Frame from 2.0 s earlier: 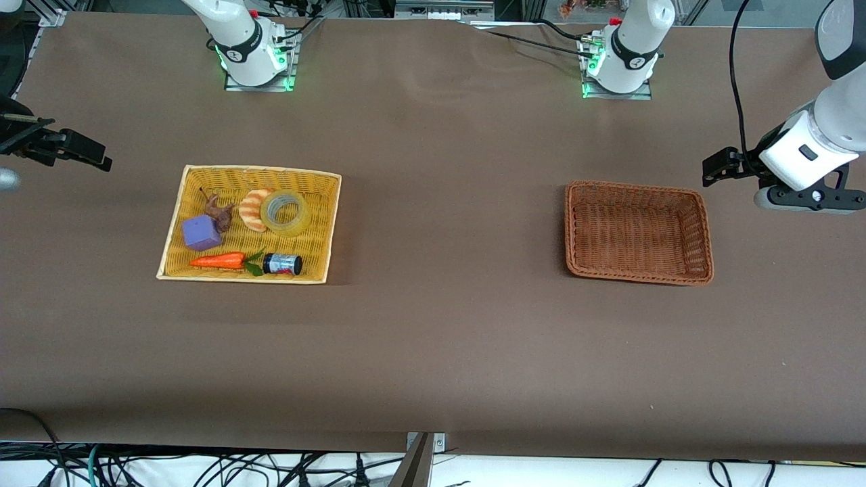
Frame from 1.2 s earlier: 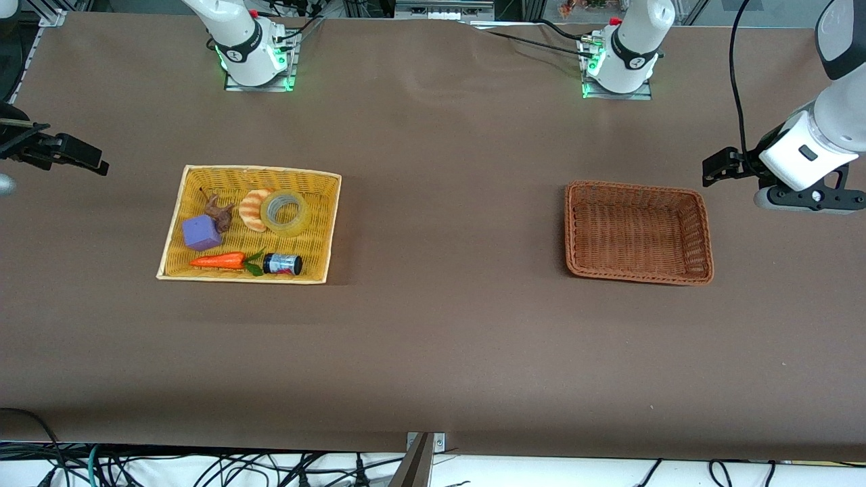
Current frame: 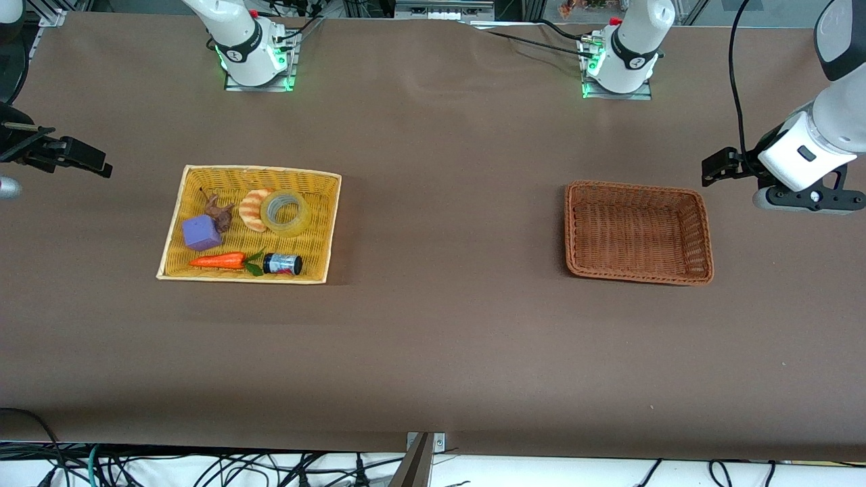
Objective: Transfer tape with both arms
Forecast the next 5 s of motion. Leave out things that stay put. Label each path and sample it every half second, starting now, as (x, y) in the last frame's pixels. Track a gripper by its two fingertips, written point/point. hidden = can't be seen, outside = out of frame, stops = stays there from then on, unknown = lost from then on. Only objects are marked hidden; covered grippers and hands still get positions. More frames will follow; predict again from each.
yellow tape roll: (284, 212) (284, 212) (284, 212) (284, 212) (284, 212) (284, 212) (284, 212) (287, 212) (305, 212) (319, 211) hidden
robot's right gripper: (56, 167)/(108, 172) (56, 167)/(108, 172) (71, 177)/(121, 181) (141, 214)/(185, 215) (233, 232)/(272, 237) (278, 227)/(314, 232) (282, 216)/(316, 221) (289, 214)/(310, 217) (291, 216)/(299, 217) (356, 207)/(365, 208) (434, 204)/(442, 206)

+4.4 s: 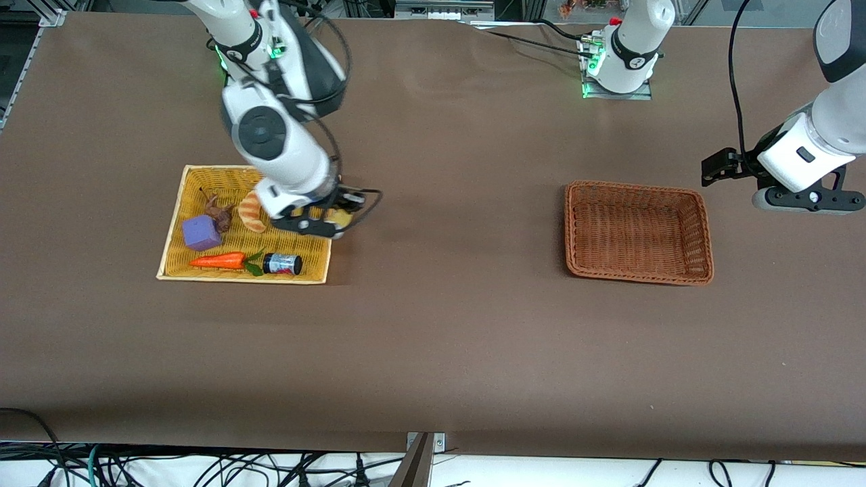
yellow tape roll: (319, 211) hidden hidden hidden (445, 200) stops
robot's left gripper: (705, 181)/(756, 184) (704, 182)/(755, 185) (703, 184)/(753, 188) (702, 186)/(753, 190) (682, 192)/(733, 196) (581, 181)/(628, 182) (507, 181)/(548, 178) (469, 187)/(505, 183) (446, 185)/(479, 182) (451, 188)/(471, 186) (458, 190)/(466, 189)
robot's right gripper: (340, 209)/(348, 210) (426, 204)/(435, 206) (455, 201)/(463, 203) (455, 203)/(466, 206) (440, 204)/(477, 213) (265, 219)/(314, 219) (188, 223)/(238, 230) (100, 220)/(150, 229) (28, 167)/(77, 179) (38, 148)/(90, 154) (38, 157)/(90, 162)

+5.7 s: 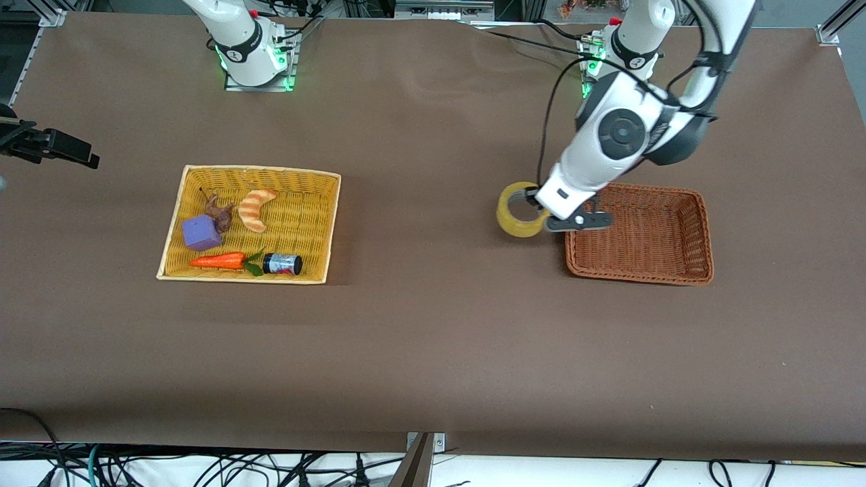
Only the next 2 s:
yellow tape roll: (521, 210) (586, 220) (608, 226) stops
robot's left gripper: (539, 205)/(548, 204) (621, 217)/(630, 218) (622, 227)/(631, 229) (628, 223)/(662, 230) (684, 189)/(734, 201)

